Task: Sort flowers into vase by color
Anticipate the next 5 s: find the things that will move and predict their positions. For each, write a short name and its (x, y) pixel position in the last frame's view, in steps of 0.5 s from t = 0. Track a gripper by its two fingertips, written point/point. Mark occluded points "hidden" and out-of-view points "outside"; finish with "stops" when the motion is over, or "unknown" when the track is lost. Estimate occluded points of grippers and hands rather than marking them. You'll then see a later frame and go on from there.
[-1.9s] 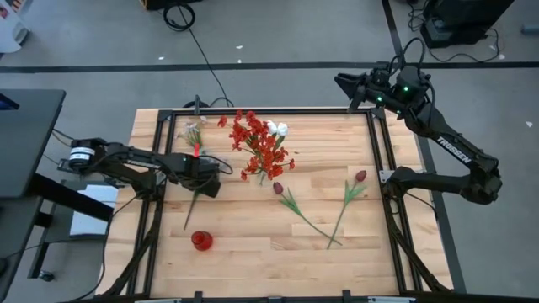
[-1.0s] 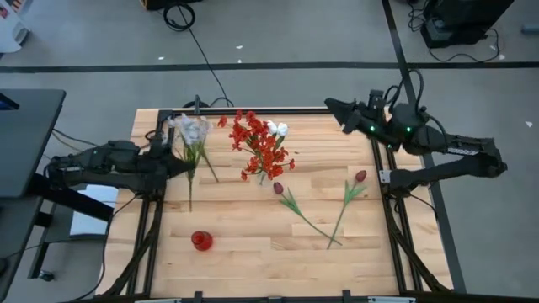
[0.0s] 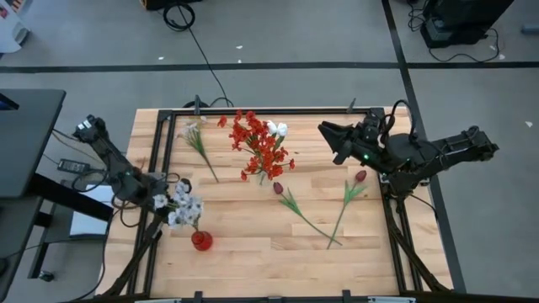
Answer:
white flower bunch: (182, 208) (185, 215) (192, 220) (199, 225) (210, 221) (216, 217) stops
dark red tulip: (348, 204) (348, 204) (348, 204) (348, 204) (348, 204) (348, 204) (348, 204) (347, 204) (346, 205) (337, 189) (325, 162)
robot's left gripper: (196, 223)/(196, 224) (196, 225)/(195, 226) (198, 223)/(192, 232) (192, 222)/(178, 239) (181, 187)/(174, 205) (179, 168)/(186, 180) (184, 164)/(192, 173) (184, 163)/(192, 172) (183, 161)/(192, 169) (182, 165)/(190, 175) (192, 170)/(196, 184)
robot's right gripper: (319, 126)/(322, 123) (318, 127)/(321, 124) (317, 133)/(319, 130) (317, 134)/(319, 131) (318, 133)/(320, 130) (315, 141)/(320, 140) (348, 186)/(356, 187) (347, 199)/(354, 201) (346, 198)/(349, 199) (341, 188)/(342, 188) (327, 159)/(327, 159)

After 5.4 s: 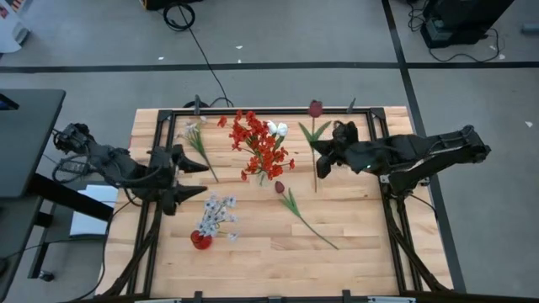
dark red tulip: (314, 140) (300, 146) (285, 152) (270, 158) (270, 158) (220, 167) (197, 185) (182, 203) (180, 212) (181, 212) (182, 208)
robot's left gripper: (210, 169)/(208, 188) (238, 172)/(237, 191) (260, 167)/(262, 187) (264, 168)/(266, 180) (270, 171)/(270, 174) (233, 171)/(233, 171) (195, 205)/(195, 205) (187, 213)/(186, 214) (187, 223)/(187, 223) (189, 222)/(187, 225) (191, 218)/(182, 232)
robot's right gripper: (313, 143)/(313, 143) (285, 149)/(285, 148) (269, 164)/(269, 163) (265, 168)/(265, 167) (265, 169)/(265, 169) (276, 159)/(277, 150) (290, 139)/(293, 132) (291, 137)/(294, 131) stops

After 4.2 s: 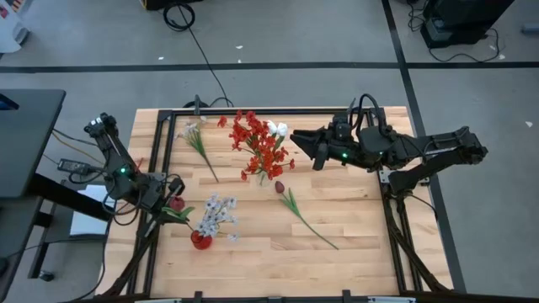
robot's left gripper: (188, 223)/(187, 224) (190, 221)/(186, 226) (191, 216)/(180, 232) (180, 208)/(168, 224) (179, 175)/(173, 189) (176, 155)/(180, 158) (197, 158)/(204, 158) (197, 145)/(205, 143) (194, 145)/(209, 141) (197, 152)/(210, 148) (201, 151)/(203, 150)
robot's right gripper: (291, 135)/(294, 131) (291, 135)/(294, 131) (291, 134)/(294, 131) (291, 136)/(294, 132) (292, 136)/(294, 133) (301, 140)/(308, 139) (326, 134)/(334, 132) (335, 128)/(342, 124) (339, 137)/(345, 134) (339, 145)/(345, 141) (335, 144)/(341, 141)

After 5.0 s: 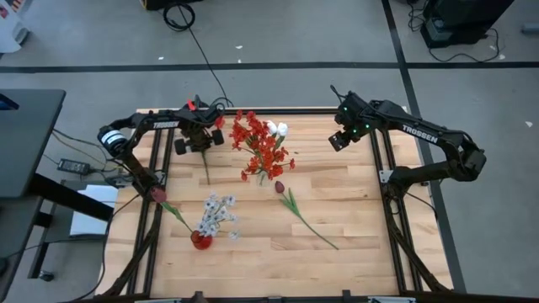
white flower bunch: (201, 145) (197, 131) (194, 117) (182, 138) (169, 168) (173, 204) (177, 225) (173, 226) (170, 221) (167, 215) (170, 221)
dark red tulip: (173, 211) (173, 211) (173, 211) (173, 211) (173, 211) (175, 219) (178, 229) (179, 236) (178, 240) (177, 244) (177, 245)
red vase: (201, 240) (201, 240) (201, 240) (201, 240) (201, 240) (204, 243) (211, 252) (215, 256) stops
robot's left gripper: (201, 151)/(203, 150) (199, 137)/(200, 137) (196, 126)/(196, 127) (182, 162)/(182, 162) (178, 181)/(178, 181) (183, 217)/(183, 217) (186, 235)/(184, 236) (181, 227)/(180, 228) (184, 217)/(183, 218) (186, 223)/(185, 223) (184, 228)/(184, 228)
robot's right gripper: (335, 144)/(341, 141) (333, 146)/(340, 143) (312, 157)/(318, 155) (302, 162)/(306, 162) (304, 165)/(309, 166) (304, 166)/(308, 166) (303, 167)/(307, 168) (302, 167)/(306, 167) (303, 169)/(306, 170) (303, 173)/(306, 173) (303, 174)/(306, 175)

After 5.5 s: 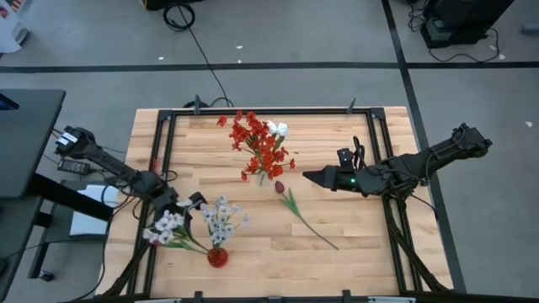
white flower bunch: (174, 230) (183, 234) (193, 244) (201, 246) (204, 240) stops
dark red tulip: (301, 215) (301, 215) (301, 215) (301, 215) (301, 215) (301, 215) (300, 213) (299, 209) (303, 212) (299, 181) (292, 169)
robot's left gripper: (189, 240)/(189, 240) (198, 244)/(196, 245) (208, 242)/(196, 251) (215, 235)/(200, 247) (204, 223)/(191, 237) (204, 181)/(200, 197) (212, 177)/(212, 191) (209, 177)/(208, 190) (234, 187)/(232, 202) (260, 195)/(255, 215) (277, 174)/(278, 191)
robot's right gripper: (303, 173)/(306, 174) (303, 173)/(306, 174) (303, 174)/(306, 176) (302, 188)/(306, 188) (295, 219)/(300, 215) (301, 224)/(308, 218) (304, 222)/(307, 219) (301, 215)/(302, 215) (309, 226)/(309, 226) (299, 208)/(299, 208) (285, 187)/(285, 187)

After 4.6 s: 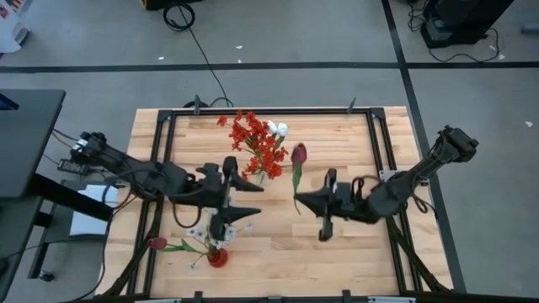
dark red tulip: (297, 173) (291, 167) (285, 162) (284, 157) (270, 189) (220, 254) (211, 273) (214, 279) (217, 284) (218, 272) (220, 267)
robot's left gripper: (263, 190)/(261, 210) (278, 172)/(280, 189) (281, 172)/(282, 183) (282, 162)/(284, 174) (279, 182)/(279, 184) (211, 263)/(209, 264) (178, 286)/(177, 287) (206, 287)/(206, 289) (214, 277)/(214, 278) (214, 267)/(214, 268) (215, 262)/(214, 264)
robot's right gripper: (295, 198)/(295, 198) (285, 187)/(285, 187) (283, 182)/(283, 182) (281, 178)/(281, 178) (280, 174)/(281, 171) (282, 172)/(285, 167) (283, 177)/(285, 172) (282, 181)/(284, 175) (283, 187)/(285, 181) stops

